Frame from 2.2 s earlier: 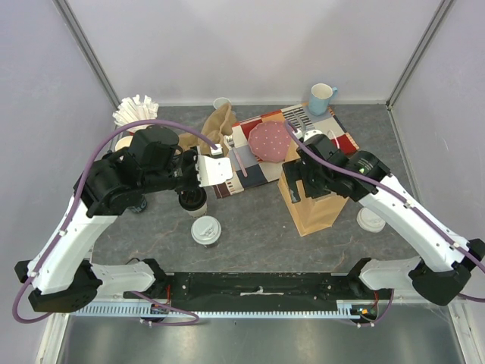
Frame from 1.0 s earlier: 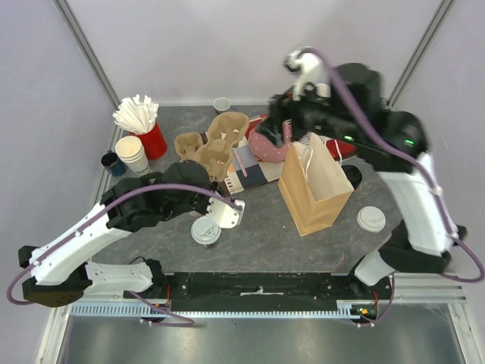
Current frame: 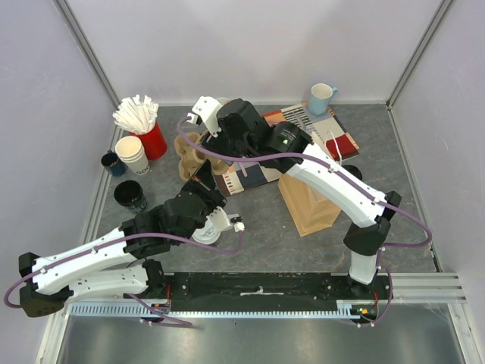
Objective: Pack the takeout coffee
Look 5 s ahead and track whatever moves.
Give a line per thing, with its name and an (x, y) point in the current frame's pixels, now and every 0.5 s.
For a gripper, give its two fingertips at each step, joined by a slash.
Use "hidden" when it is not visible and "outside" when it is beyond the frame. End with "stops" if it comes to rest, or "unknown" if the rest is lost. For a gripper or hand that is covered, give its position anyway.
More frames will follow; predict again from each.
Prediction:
brown paper bag: (314, 188) (314, 188) (314, 188) (314, 188) (314, 188) (314, 188) (315, 188) (316, 190) (295, 192) (293, 198) (294, 200)
cardboard cup carrier: (221, 141) (228, 135) (233, 132) (304, 96) (377, 74) (379, 81) (366, 96) (347, 106) (323, 90) (328, 98) (328, 101)
robot's left gripper: (208, 162)/(208, 162) (208, 162)/(208, 162) (213, 152)/(204, 166) (211, 139)/(217, 169) (268, 135)/(270, 163) (293, 135)/(284, 160) (305, 146)/(294, 166) (292, 161)/(292, 161) (273, 169)/(273, 169) (272, 192)/(272, 192) (275, 186)/(278, 209)
robot's right gripper: (221, 149)/(233, 131) (221, 139)/(231, 124) (232, 133)/(234, 129) (319, 89)/(323, 86) (383, 71)/(388, 68) (375, 84)/(379, 79) (363, 101)/(365, 96) (346, 107)/(348, 102) (326, 82)/(329, 77) (333, 97)/(337, 96) (337, 103)/(341, 103)

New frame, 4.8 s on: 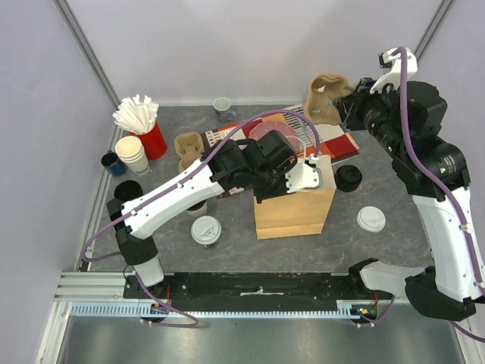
cardboard cup carrier: (328, 99) (329, 105) (314, 137) (309, 164) (306, 176) (303, 193) (306, 175) (307, 185) (291, 185) (288, 183) (292, 181)
robot's left gripper: (276, 194)/(276, 195) (278, 168)/(282, 195) (260, 148)/(270, 172) (272, 169)/(275, 177) (272, 170)/(272, 170) (268, 163)/(268, 163) (271, 171)/(271, 171) (267, 166)/(267, 166) (273, 168)/(273, 168) (271, 168)/(271, 168) (269, 170)/(269, 170)
robot's right gripper: (338, 99)/(343, 99) (339, 105)/(343, 105) (320, 141)/(323, 140) (311, 166)/(314, 165) (313, 177)/(316, 177) (304, 192)/(307, 191) (311, 174)/(314, 173) (311, 188)/(314, 188) (293, 187)/(297, 186) (301, 180)/(305, 180) (307, 177)/(311, 176)

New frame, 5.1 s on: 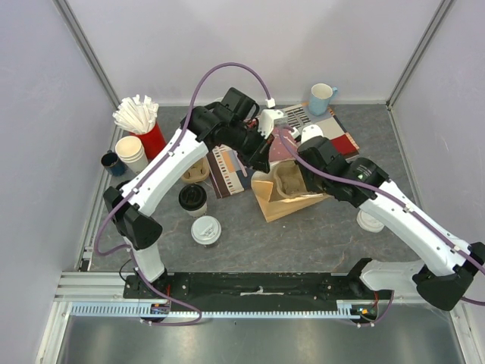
brown paper bag: (289, 190) (290, 201) (290, 204) (288, 201) (284, 199) (282, 199) (279, 200) stops
cardboard cup carrier: (293, 180) (288, 195) (283, 204) (278, 204) hidden hidden hidden hidden hidden (276, 211) (276, 211)
robot's left gripper: (269, 171)/(269, 171) (267, 183)/(267, 183) (270, 177)/(270, 177) (269, 174)/(269, 174) (263, 165)/(263, 165) (263, 164)/(263, 164) (260, 165)/(260, 165) (260, 165)/(260, 165) (258, 168)/(258, 168) stops
robot's right gripper: (309, 177)/(312, 176) (301, 189)/(304, 186) (287, 201)/(290, 198) (285, 205)/(288, 203) (278, 208)/(281, 207) (279, 216)/(282, 214) (276, 214)/(279, 213) (268, 220)/(291, 210) (264, 212)/(289, 202) (267, 202)/(293, 192) (273, 194)/(299, 183)

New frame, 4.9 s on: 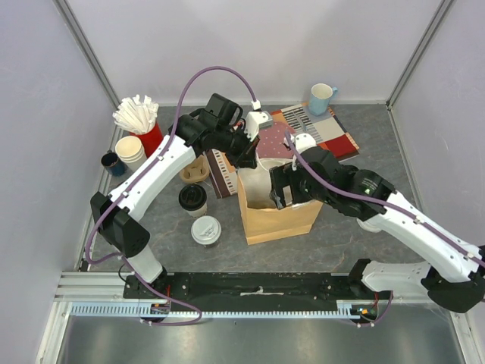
robot's left gripper: (256, 166)/(256, 166) (256, 166)/(256, 166) (255, 166)/(256, 167) (249, 153)/(260, 172) (244, 146)/(256, 167) (229, 138)/(243, 162) (179, 179)/(183, 196) (185, 195)/(182, 213) (191, 196)/(189, 209) (191, 200)/(190, 206) (192, 205)/(192, 205)
robot's right gripper: (272, 195)/(298, 184) (279, 194)/(304, 180) (288, 183)/(311, 166) (277, 183)/(299, 165) (274, 186)/(295, 166) (272, 188)/(293, 167) (259, 195)/(274, 167) (263, 201)/(276, 172) (257, 205)/(268, 176) (256, 207)/(267, 178) (256, 209)/(266, 180)

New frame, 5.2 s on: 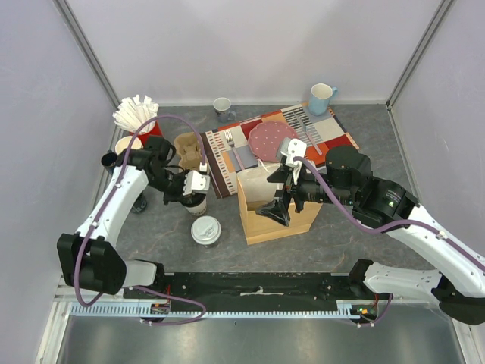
white coffee cup with black lid: (193, 200) (195, 163) (223, 160) (250, 179) (255, 188) (258, 190) (261, 192) (261, 192) (258, 189) (255, 193) (250, 196)
robot's left gripper: (191, 201)/(191, 201) (193, 164)/(193, 164) (217, 164)/(217, 164) (248, 179)/(248, 179) (258, 187)/(258, 187) (266, 192)/(266, 192) (273, 192)/(273, 192) (274, 192)/(274, 192) (266, 187)/(266, 187) (260, 194)/(260, 194) (254, 198)/(254, 198)
robot's right gripper: (256, 209)/(266, 180) (266, 184)/(287, 161) (281, 172)/(306, 154) (282, 170)/(308, 154) (284, 172)/(311, 156) (285, 174)/(311, 158) (286, 178)/(312, 161) (286, 178)/(312, 161) (285, 179)/(311, 162) (280, 162)/(307, 148) (277, 149)/(302, 138)

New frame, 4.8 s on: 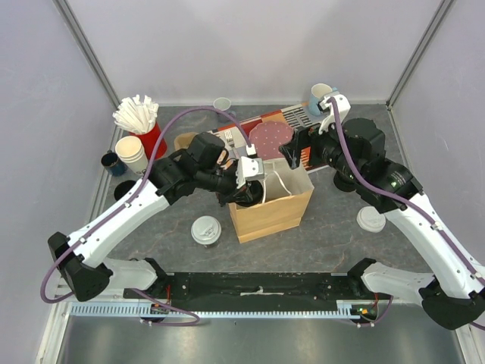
white coffee cup with black lid: (249, 196) (251, 196) (251, 198) (252, 199) (253, 201) (251, 201) (249, 203) (257, 205) stops
robot's left gripper: (252, 198)/(252, 198) (256, 197)/(256, 197) (254, 203)/(254, 203) (252, 208)/(252, 208) (254, 209)/(254, 209) (251, 209)/(251, 209) (247, 206)/(246, 215) (252, 184)/(251, 201) (250, 159)/(256, 184) (217, 136)/(232, 157) (198, 141)/(216, 156)
robot's right gripper: (281, 146)/(307, 136) (278, 134)/(303, 123) (286, 135)/(300, 127) (288, 162)/(297, 143) (278, 170)/(281, 160) (294, 175)/(294, 175) (294, 175)/(294, 175) (295, 176)/(295, 175) (294, 176)/(295, 175) (289, 184)/(298, 163) (286, 181)/(296, 156)

